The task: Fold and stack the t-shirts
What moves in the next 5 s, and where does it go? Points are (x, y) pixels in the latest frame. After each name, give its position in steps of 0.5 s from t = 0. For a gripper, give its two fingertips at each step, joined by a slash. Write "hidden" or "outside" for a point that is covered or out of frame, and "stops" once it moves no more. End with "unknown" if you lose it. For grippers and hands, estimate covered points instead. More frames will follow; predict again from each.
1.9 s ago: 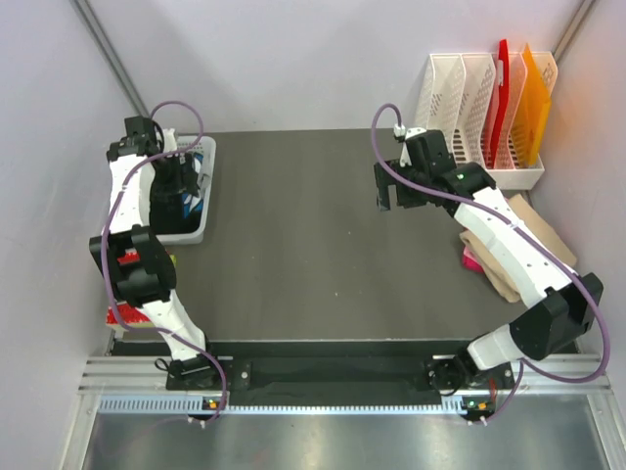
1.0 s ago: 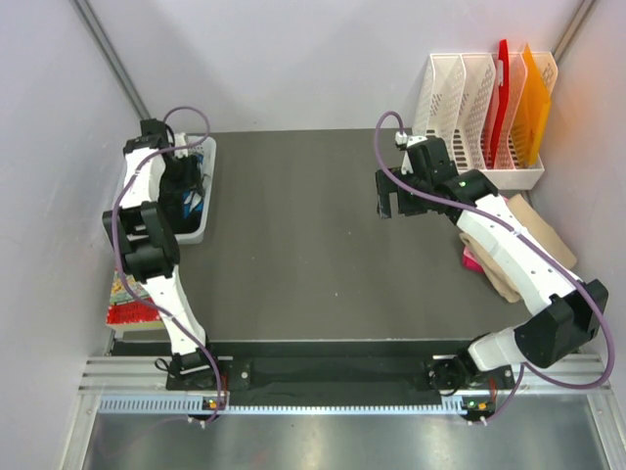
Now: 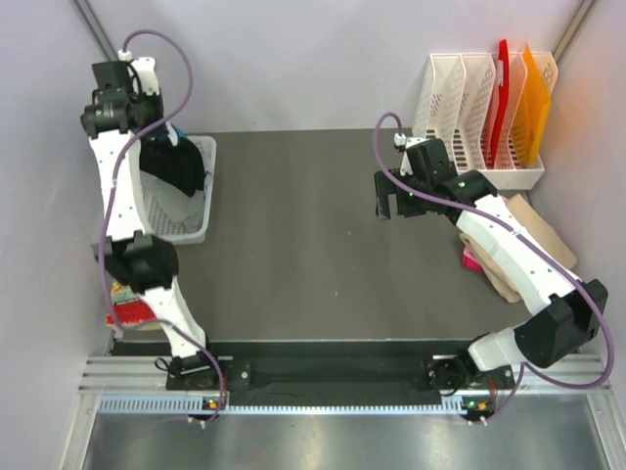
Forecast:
black t-shirt with daisy print: (170, 157) (214, 156) (314, 185) (334, 223) (333, 240) (333, 240) (333, 240) (336, 239) (359, 245) (366, 247) (366, 246)
robot's left gripper: (165, 130)/(165, 130) (202, 95)/(202, 95) (316, 161)/(316, 161) (325, 213)/(325, 213) (255, 206)/(266, 213) (257, 210)/(267, 216) (259, 214)/(268, 219) (262, 215)/(270, 219) (289, 219)/(296, 223) (299, 222)/(310, 227) (300, 219)/(312, 223)
robot's right gripper: (378, 212)/(414, 206) (379, 213)/(415, 207) (402, 200)/(442, 199) (404, 210)/(444, 209) (385, 242)/(420, 239) (368, 252)/(395, 255) (364, 251)/(384, 255) (383, 249)/(383, 249) (438, 233)/(439, 233) stops

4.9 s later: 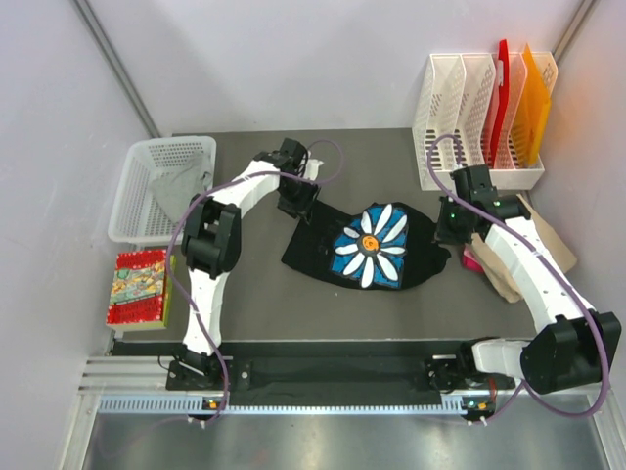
black t-shirt with daisy print: (366, 247) (365, 245) (364, 243) (346, 199) (311, 172) (326, 198) (327, 183) (330, 149) (324, 214) (318, 261) (317, 268)
robot's left gripper: (297, 218)/(309, 222) (297, 219)/(310, 223) (303, 224)/(312, 227) (293, 183)/(293, 183) (233, 126)/(233, 126) (240, 195)/(240, 195) (227, 130)/(227, 130) (244, 99)/(244, 99) (253, 187)/(253, 187) (236, 238)/(249, 252) (222, 220)/(238, 231)
robot's right gripper: (437, 240)/(437, 240) (436, 228)/(436, 228) (435, 227)/(435, 227) (431, 203)/(432, 203) (419, 154)/(420, 154) (430, 182)/(431, 182) (444, 150)/(444, 151) (421, 109)/(422, 110) (434, 189)/(435, 189) (415, 243)/(452, 247) (386, 224)/(410, 226)

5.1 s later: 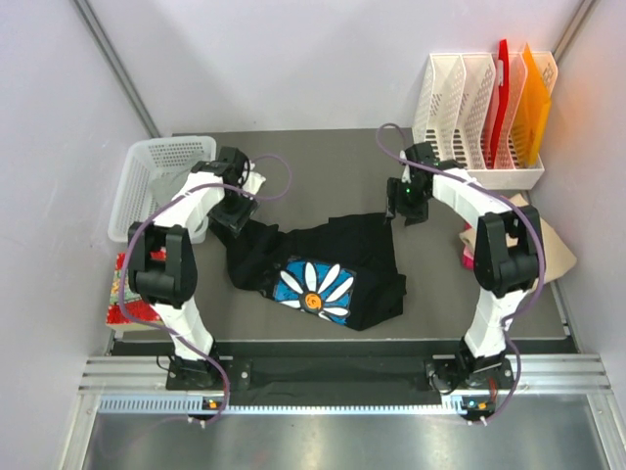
black t-shirt with daisy print: (317, 268) (317, 268) (317, 268) (345, 240) (350, 236) stops
white plastic basket: (163, 190) (161, 190) (160, 190) (160, 190) (160, 190) (160, 190) (161, 189) (163, 180) (165, 170) stops
grey t-shirt: (181, 192) (178, 192) (178, 192) (178, 192) (178, 192) (178, 192) (178, 191) (179, 183) (181, 174) stops
robot's left gripper: (220, 224)/(236, 235) (215, 228)/(234, 237) (228, 224)/(242, 229) (246, 203)/(246, 203) (233, 221)/(246, 225) (212, 253)/(225, 256) (178, 265)/(192, 267) (167, 246)/(180, 247) (165, 219)/(180, 219) (231, 207)/(246, 212) (252, 200)/(271, 205)
robot's right gripper: (387, 221)/(406, 223) (382, 222)/(401, 224) (382, 223)/(382, 223) (414, 192)/(414, 192) (419, 200)/(420, 200) (418, 199)/(419, 200) (418, 204)/(418, 204) (418, 203)/(419, 203) (417, 203)/(417, 203) stops

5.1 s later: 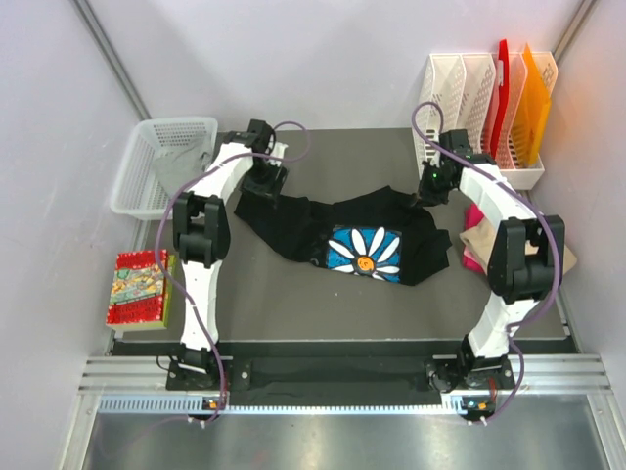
black t-shirt with daisy print: (350, 235) (350, 235) (350, 235) (350, 233) (346, 235) (344, 235) (344, 235) (344, 235) (344, 235) (343, 228) (330, 179)
robot's left gripper: (256, 201)/(274, 206) (255, 216)/(267, 220) (259, 221)/(259, 221) (247, 206)/(247, 206) (228, 250)/(230, 251) (197, 247)/(209, 252) (236, 217)/(247, 219) (235, 200)/(246, 202) (236, 205)/(247, 207) (247, 197)/(247, 197) (226, 125)/(226, 125)
robot's right gripper: (413, 204)/(414, 205) (413, 204)/(413, 204) (412, 204)/(412, 204) (414, 196)/(415, 196) (417, 196)/(418, 196) (424, 198)/(424, 198) (423, 202)/(423, 202) (422, 202)/(422, 203) (422, 203)/(422, 203) (422, 196)/(422, 196) (426, 148)/(427, 149)

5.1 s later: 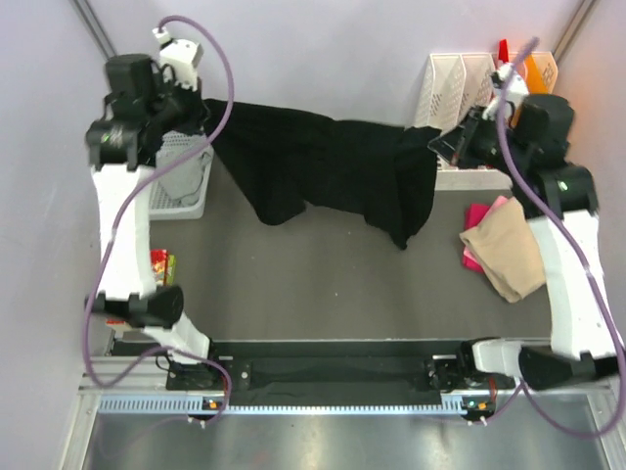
black t-shirt with daisy print: (327, 165) (340, 208) (332, 230) (343, 200) (355, 199) (357, 271) (334, 281) (330, 257) (328, 247) stops
robot's left gripper: (207, 112)/(207, 112) (173, 112)/(173, 112) (188, 148)/(188, 148) (186, 97)/(186, 97) (101, 104)/(101, 104) (182, 146)/(182, 146) (228, 200)/(228, 200) (227, 174)/(227, 174) (224, 163)/(224, 163) (219, 161)/(219, 161) (217, 173)/(217, 173)
robot's right gripper: (432, 142)/(432, 142) (505, 143)/(506, 143) (475, 139)/(476, 139) (466, 84)/(467, 84) outside (513, 108)/(514, 108) (412, 137)/(413, 137) (408, 115)/(409, 115) (409, 122)/(410, 122) (407, 115)/(408, 115) (413, 134)/(413, 134)

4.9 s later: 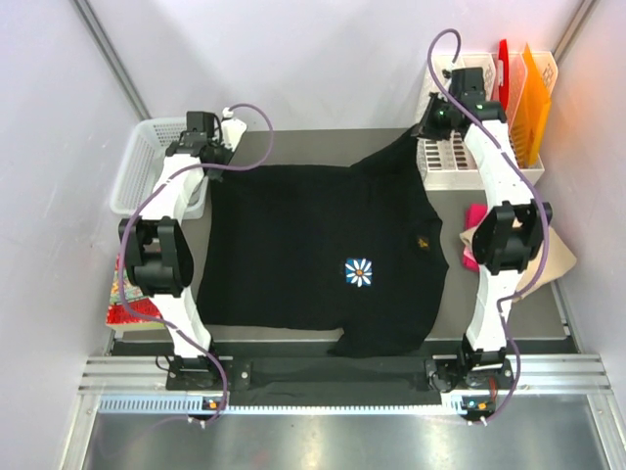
black t-shirt with daisy print: (327, 246) (327, 257) (327, 274) (327, 276) (327, 276) (327, 276) (327, 276) (327, 276) (326, 274) stops
robot's left gripper: (217, 172)/(217, 172) (217, 190)/(217, 190) (215, 219)/(215, 219) (216, 240)/(216, 240) (202, 247)/(226, 263) (209, 217)/(235, 230) (249, 220)/(269, 231) (242, 232)/(262, 242) (222, 221)/(243, 229) (257, 190)/(278, 201) (346, 214)/(357, 237)
robot's right gripper: (413, 134)/(413, 134) (408, 165)/(409, 165) (421, 211)/(421, 211) (424, 235)/(424, 235) (413, 271)/(433, 273) (396, 233)/(413, 235) (387, 236)/(403, 237) (391, 223)/(406, 225) (408, 225)/(422, 228) (409, 218)/(422, 221) (409, 219)/(421, 222)

